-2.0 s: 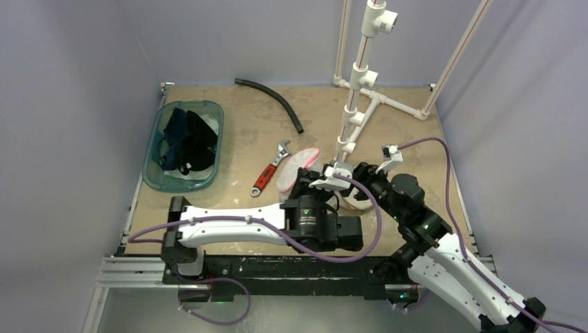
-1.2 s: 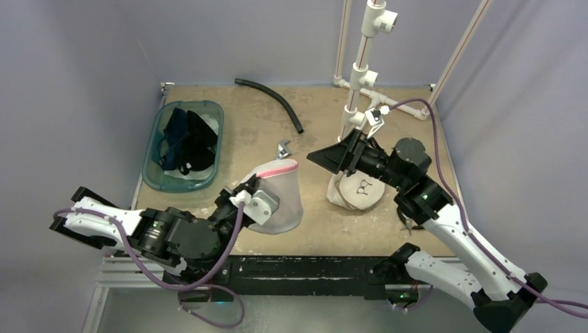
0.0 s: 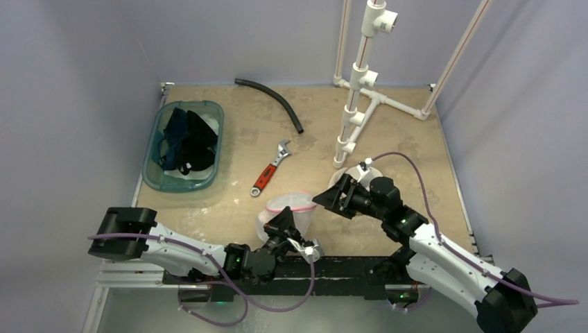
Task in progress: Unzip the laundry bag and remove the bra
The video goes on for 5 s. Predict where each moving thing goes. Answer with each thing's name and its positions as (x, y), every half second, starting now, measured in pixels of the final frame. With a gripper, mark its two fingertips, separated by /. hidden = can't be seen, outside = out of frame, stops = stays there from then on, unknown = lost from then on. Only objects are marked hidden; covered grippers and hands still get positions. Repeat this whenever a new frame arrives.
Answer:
white mesh laundry bag with pink zipper: (287, 217) (287, 215) (294, 208) (300, 206) (304, 211) (307, 215) (308, 220) (304, 210) (285, 187) (280, 190) (274, 193)
robot's left gripper: (291, 206)/(292, 207) (291, 214)/(292, 215) (291, 212)/(298, 219) (287, 175)/(303, 190) (277, 182)/(288, 186) (281, 182)/(290, 188) (294, 197)/(297, 208) (298, 204)/(298, 205) (277, 179)/(278, 179) (270, 180)/(271, 179) (261, 184)/(261, 183)
robot's right gripper: (313, 199)/(325, 205) (310, 195)/(315, 204) (308, 201)/(308, 201) (317, 188)/(317, 188) (314, 195)/(314, 195) (312, 204)/(312, 204) (314, 212)/(314, 212) (313, 214)/(315, 207) (321, 180)/(334, 171) (302, 210)/(315, 203) (292, 216)/(301, 210)

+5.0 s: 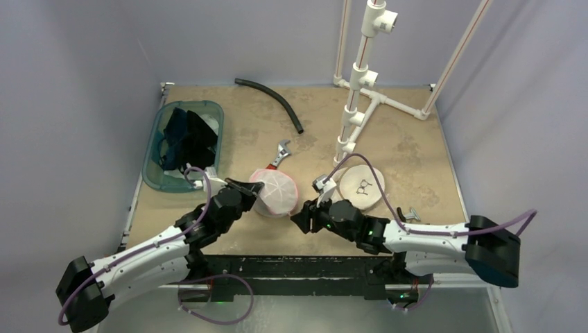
robot's left gripper: (261, 184)/(261, 183) (259, 186)/(260, 186) (259, 186)/(260, 185) (260, 186)/(260, 185) (260, 185)/(261, 185) (257, 190)/(264, 181) (265, 200)/(276, 190) (267, 214)/(279, 205) (281, 208)/(286, 204) (276, 199)/(276, 199) (277, 192)/(278, 191)
robot's right gripper: (291, 216)/(300, 210) (287, 215)/(294, 210) (283, 217)/(290, 211) (283, 219)/(289, 215) (284, 215)/(285, 214) (290, 209)/(290, 209) (296, 212)/(296, 212) (296, 212)/(296, 212) (295, 211)/(295, 211) (298, 208)/(298, 208) (309, 204)/(309, 204)

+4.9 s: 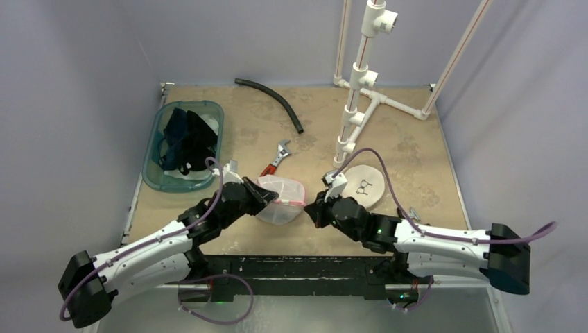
white mesh laundry bag with pink zipper: (280, 200) (291, 193) (292, 192) (290, 192) (290, 191) (289, 191) (284, 189) (278, 187) (283, 184) (294, 185) (306, 191)
robot's left gripper: (275, 193)/(275, 193) (286, 185)/(289, 183) (269, 193)/(283, 184) (281, 220)/(298, 211) (287, 204)/(294, 199) (288, 198)/(293, 194) (279, 183)/(280, 182) (275, 183)/(276, 183) (270, 182)/(272, 181) (296, 175)/(297, 175) (273, 181)/(286, 175)
robot's right gripper: (306, 206)/(306, 206) (315, 205)/(315, 205) (312, 209)/(312, 209) (307, 208)/(307, 208) (306, 208)/(306, 208) (305, 208)/(305, 208) (301, 207)/(301, 207) (303, 203)/(303, 203) (308, 194)/(308, 194) (332, 185)/(332, 185) (330, 191)/(330, 191)

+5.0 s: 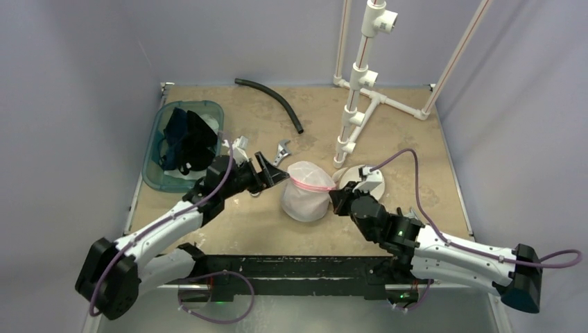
white mesh laundry bag with pink zipper: (306, 191) (306, 191) (306, 191) (306, 191) (306, 191) (304, 191) (294, 189) (286, 189) (287, 193) (292, 196) (293, 196)
robot's left gripper: (275, 180)/(288, 175) (282, 206)/(297, 196) (300, 197)/(310, 188) (305, 199)/(317, 189) (309, 201)/(320, 191) (312, 192)/(313, 191) (291, 183)/(292, 182) (275, 181)/(275, 181) (263, 184)/(274, 174) (289, 201)/(303, 191) (301, 201)/(315, 190)
robot's right gripper: (331, 190)/(331, 190) (324, 197)/(324, 197) (322, 198)/(322, 198) (323, 197)/(323, 197) (323, 197)/(323, 197) (323, 199)/(323, 199) (318, 197)/(318, 197) (315, 193)/(315, 193) (323, 189)/(323, 189) stops

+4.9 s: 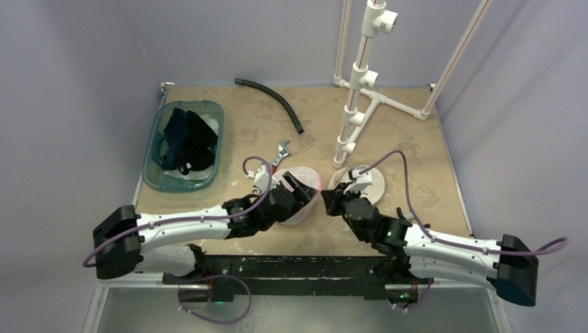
white mesh laundry bag with pink zipper: (292, 196) (296, 196) (290, 194) (278, 194) (289, 191) (308, 194) (307, 194) (307, 194) (304, 192) (295, 187) (287, 186)
robot's left gripper: (300, 202)/(315, 190) (308, 187)/(309, 186) (293, 177)/(294, 177) (277, 184)/(277, 183) (287, 180)/(288, 180) (283, 177)/(297, 172) (299, 207)/(318, 197) (310, 192)/(323, 182) (316, 187)/(320, 184) (300, 176)/(301, 175) (274, 179)/(275, 179)
robot's right gripper: (323, 190)/(323, 190) (323, 192)/(323, 192) (318, 192)/(318, 192) (310, 191)/(310, 191) (326, 182)/(326, 182) (336, 188)/(336, 188) (330, 189)/(330, 189) (330, 190)/(330, 190) (329, 190)/(329, 190) (327, 191)/(327, 191) (319, 190)/(319, 190)

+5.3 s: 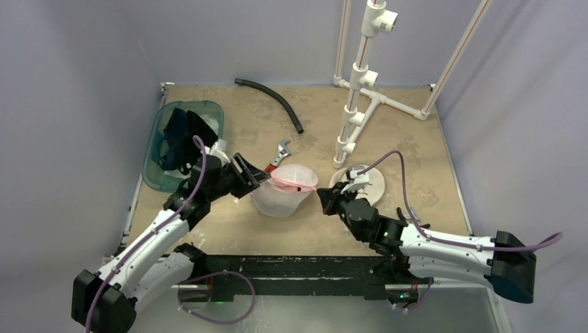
white mesh laundry bag with pink zipper: (284, 190) (289, 198) (291, 198) (290, 196) (289, 193) (287, 191) (284, 191) (292, 197) (294, 202) (297, 206) (298, 209)
robot's left gripper: (260, 183)/(269, 176) (265, 182)/(277, 171) (297, 197)/(315, 186) (301, 182)/(305, 179) (300, 176)/(301, 175) (295, 171)/(295, 170) (294, 178)/(294, 178) (312, 211)/(313, 214) (293, 205)/(305, 227) (268, 173)/(280, 177) (294, 186)/(301, 188)
robot's right gripper: (318, 189)/(318, 189) (319, 189)/(319, 189) (320, 189)/(320, 189) (321, 191)/(321, 191) (324, 193)/(324, 193) (318, 196)/(331, 194) (314, 181)/(331, 180) (321, 179)/(338, 180) (333, 188)/(350, 190) (314, 191)/(332, 191) (308, 196)/(324, 194)

